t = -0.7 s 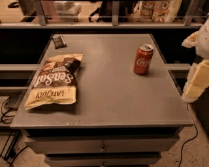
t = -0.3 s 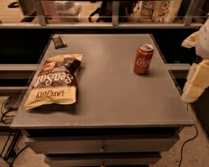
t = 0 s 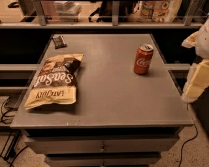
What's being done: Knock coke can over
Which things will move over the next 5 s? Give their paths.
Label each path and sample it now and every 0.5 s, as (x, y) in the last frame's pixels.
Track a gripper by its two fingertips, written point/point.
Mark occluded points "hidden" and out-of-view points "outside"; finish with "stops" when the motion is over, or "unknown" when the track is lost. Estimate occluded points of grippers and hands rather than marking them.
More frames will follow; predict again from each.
red Coca-Cola can: (143, 59) (143, 59) (143, 59) (143, 59) (143, 59) (143, 59) (143, 59) (141, 60) (137, 58) (133, 55) (131, 53)
robot gripper: (186, 99)/(184, 44) (175, 87)/(180, 38) (168, 82)/(177, 37) (161, 80)/(172, 38) (153, 76)/(164, 40) (146, 73)/(158, 43) (140, 71)/(152, 45) (134, 66)/(144, 50) (129, 63)/(137, 50) (126, 61)/(133, 48) (125, 62)/(129, 48)

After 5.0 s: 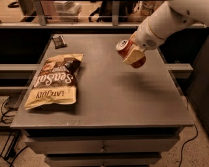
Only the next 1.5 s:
red Coca-Cola can: (131, 53) (130, 59) (134, 64) (138, 67)
robot gripper: (125, 62)/(129, 48) (126, 69)/(129, 55) (132, 75)/(132, 61) (136, 79)/(136, 64)

